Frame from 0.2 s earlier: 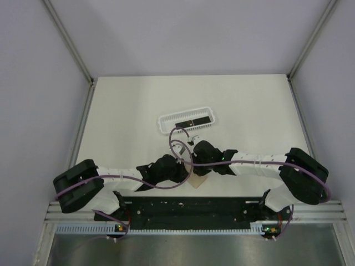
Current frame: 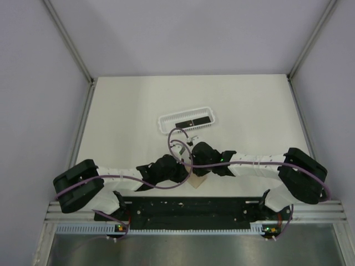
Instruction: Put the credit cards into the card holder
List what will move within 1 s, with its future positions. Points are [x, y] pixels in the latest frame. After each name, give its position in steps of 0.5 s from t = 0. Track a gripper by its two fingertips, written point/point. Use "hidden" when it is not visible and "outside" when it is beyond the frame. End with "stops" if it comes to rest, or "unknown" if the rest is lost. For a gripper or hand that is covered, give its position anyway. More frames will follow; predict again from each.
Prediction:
robot's left gripper: [189, 174]/[189, 174] [189, 174]/[189, 174] [182, 164]/[187, 166]
robot's right gripper: [194, 172]/[195, 172] [193, 173]/[197, 172] [197, 160]/[208, 157]

